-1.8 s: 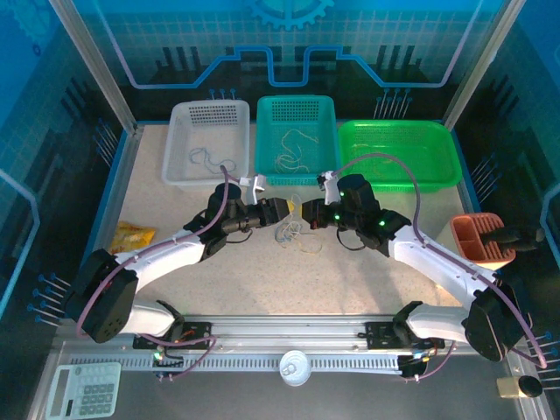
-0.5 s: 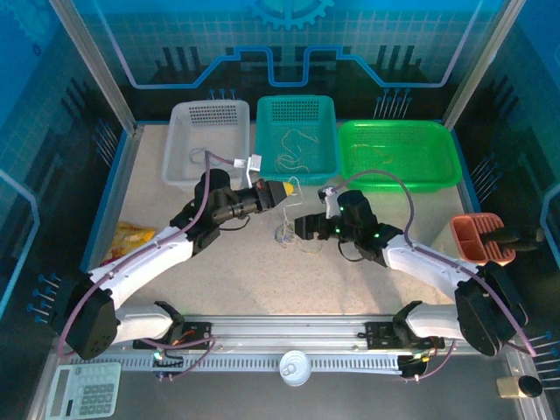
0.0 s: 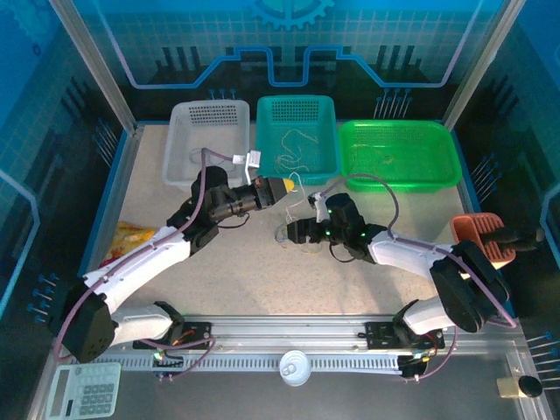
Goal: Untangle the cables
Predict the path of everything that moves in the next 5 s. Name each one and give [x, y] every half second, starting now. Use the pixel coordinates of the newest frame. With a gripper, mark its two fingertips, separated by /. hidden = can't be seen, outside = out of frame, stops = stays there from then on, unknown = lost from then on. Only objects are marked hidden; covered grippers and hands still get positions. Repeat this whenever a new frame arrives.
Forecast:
white cable: [292, 207] [292, 204] [292, 187] [292, 170] [291, 159] [291, 152] [300, 141] [299, 148] [297, 148] [299, 146] [291, 143]
robot's left gripper: [293, 184]/[293, 184] [290, 179]/[290, 179] [271, 132]/[272, 132] [271, 102]/[271, 102] [280, 93]/[280, 93] [294, 75]/[294, 75] [296, 78]/[296, 78] [298, 79]/[298, 79] [299, 81]/[299, 81] [299, 81]/[299, 81] [285, 81]/[285, 81]
robot's right gripper: [288, 229]/[306, 225] [300, 227]/[302, 227] [311, 229]/[311, 229] [307, 226]/[307, 226] [307, 221]/[308, 221] [297, 218]/[314, 214] [305, 214]/[323, 207] [304, 208]/[322, 200] [288, 208]/[305, 198] [291, 206]/[302, 200] [314, 201]/[314, 201]

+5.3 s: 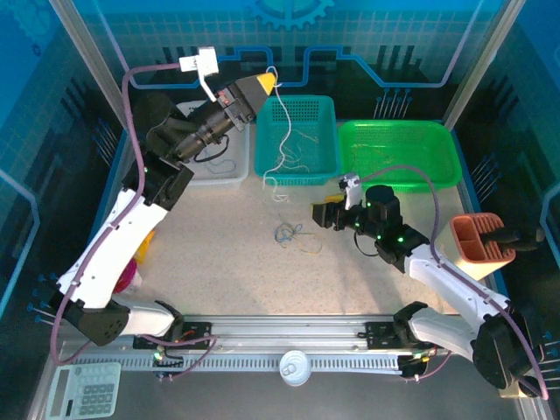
white cable: [277, 141] [277, 144] [283, 132] [288, 120] [282, 104] [291, 93] [300, 145] [301, 155] stops
robot's left gripper: [272, 76]/[272, 76] [273, 78]/[273, 78] [273, 76]/[273, 76] [261, 33]/[261, 33] outside [286, 27]/[286, 27] [290, 97]/[298, 93] [274, 96]/[300, 91] [256, 150]/[281, 145] [246, 222]/[269, 215] [243, 218]/[267, 212]
robot's right gripper: [312, 205]/[326, 199] [283, 209]/[299, 195] [288, 204]/[289, 203] [310, 218]/[310, 218] [304, 205]/[321, 199] [319, 207]/[338, 202] [323, 210]/[342, 205] [326, 203]/[346, 198] [319, 210]/[339, 210] [301, 232]/[318, 233] [291, 228]/[296, 228]

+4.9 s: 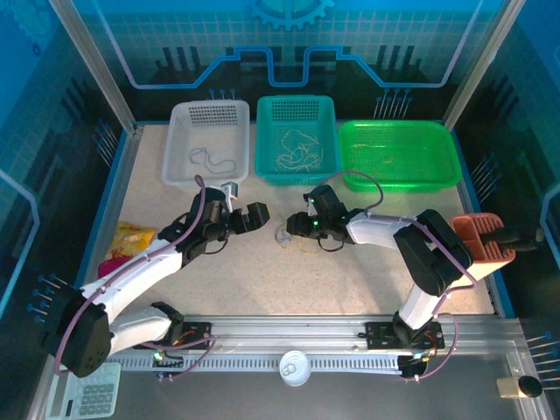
blue cable: [286, 233] [287, 222] [288, 213] [292, 213] [293, 213] [294, 212] [295, 212] [298, 212] [299, 211] [299, 208] [299, 205]
yellow cable: [297, 238] [294, 227] [293, 219] [296, 222] [297, 222] [297, 221] [296, 222] [291, 226] [290, 225] [291, 221] [291, 217]
robot's left gripper: [243, 219]/[267, 212] [243, 217]/[267, 210] [252, 208]/[271, 197] [266, 204]/[276, 198] [273, 206]/[281, 200] [277, 205]/[283, 200] [282, 201]/[282, 201] [275, 184]/[275, 184] [273, 164]/[273, 164] [271, 179]/[276, 177] [268, 204]/[280, 198]
robot's right gripper: [289, 227]/[299, 229] [293, 217]/[293, 217] [298, 209]/[298, 209] [302, 209]/[302, 209] [303, 208]/[303, 208] [303, 206]/[303, 206] [304, 205]/[304, 205] [316, 215]/[316, 215] [316, 226]/[316, 226] [315, 215]/[315, 215] [316, 204]/[316, 204]

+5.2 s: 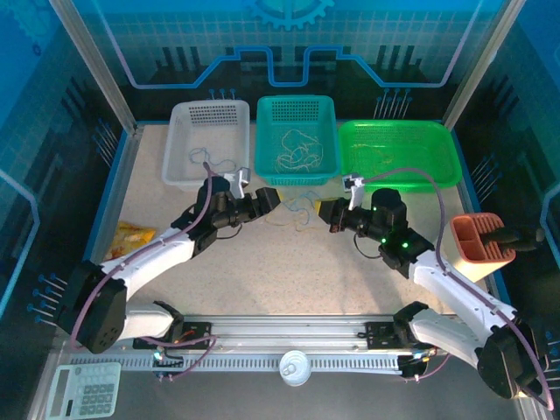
blue cable: [299, 204] [300, 203] [300, 203] [301, 203] [287, 200] [282, 202] [283, 202] [285, 200] [287, 199] stops
robot's left gripper: [270, 203]/[282, 196] [275, 201]/[285, 194] [280, 196]/[285, 192] [284, 192]/[284, 192] [279, 154]/[279, 154] [279, 158]/[279, 158] [281, 160]/[281, 160] [282, 157]/[282, 157] [284, 156]/[284, 156] [285, 157]/[285, 157] [284, 161]/[284, 161]
robot's right gripper: [317, 203]/[317, 203] [317, 202]/[317, 202] [318, 201]/[318, 201] [319, 201]/[319, 201] [314, 215]/[328, 212] [317, 202]/[336, 194] [300, 186]/[314, 177] [294, 203]/[305, 195] [287, 201]/[297, 193] [287, 195]/[297, 187] [293, 189]/[294, 189]

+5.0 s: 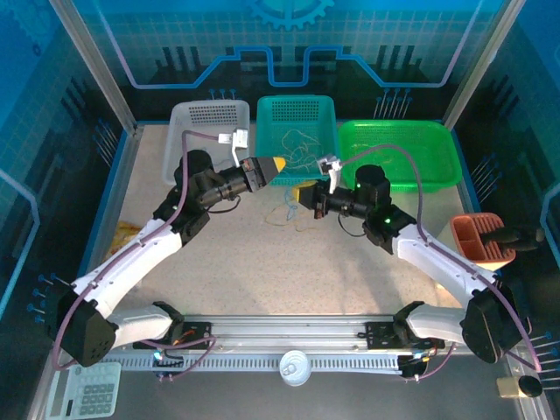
blue cable: [291, 198] [265, 159] [238, 129] [212, 98] [212, 123] [210, 150] [215, 163] stops
yellow cable: [290, 216] [291, 214] [291, 214] [291, 214] [291, 214] [291, 214] [291, 214] [291, 214] [291, 214] [286, 196] [287, 183]
robot's left gripper: [284, 161]/[284, 161] [242, 115]/[242, 115] [216, 97]/[216, 97] [196, 52]/[196, 52] [188, 66]/[188, 66] [189, 101]/[198, 97] [184, 106]/[207, 93] [229, 152]/[251, 145] [225, 170]/[246, 162] [228, 174]/[248, 166] [242, 174]/[260, 168]
robot's right gripper: [294, 189]/[294, 189] [309, 213]/[309, 213] [316, 217]/[316, 217] [302, 218]/[317, 208] [312, 220]/[329, 211] [317, 221]/[336, 214] [321, 224]/[342, 223] [316, 226]/[333, 232] [304, 225]/[316, 232] [299, 202]/[299, 202] [308, 157]/[308, 157]

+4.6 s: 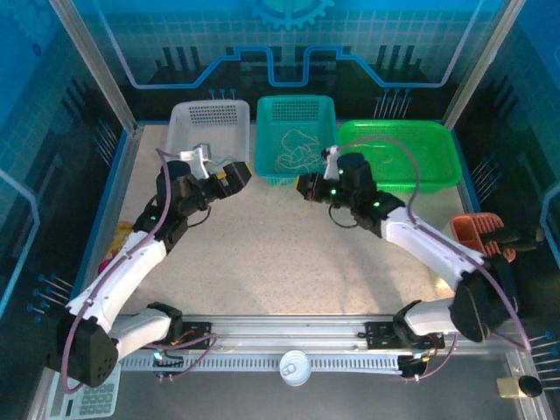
yellow cable: [285, 192] [287, 181] [301, 164] [338, 130] [374, 112] [364, 139] [365, 155] stops
robot's left gripper: [230, 175]/[250, 167] [244, 175]/[261, 170] [247, 182]/[264, 177] [247, 181]/[264, 177] [245, 183]/[262, 180] [244, 178]/[260, 175] [244, 182]/[261, 179] [226, 177]/[249, 176] [171, 187]/[205, 183] [158, 193]/[190, 188] [167, 188]/[199, 185]
robot's right gripper: [297, 183]/[297, 183] [309, 159]/[309, 159] [323, 150]/[323, 150] [386, 95]/[386, 95] [414, 80]/[414, 80] [382, 114]/[382, 114] [365, 118]/[396, 125] [365, 122]/[398, 123] [360, 192]/[392, 191] [366, 199]/[397, 196] [363, 203]/[393, 199]

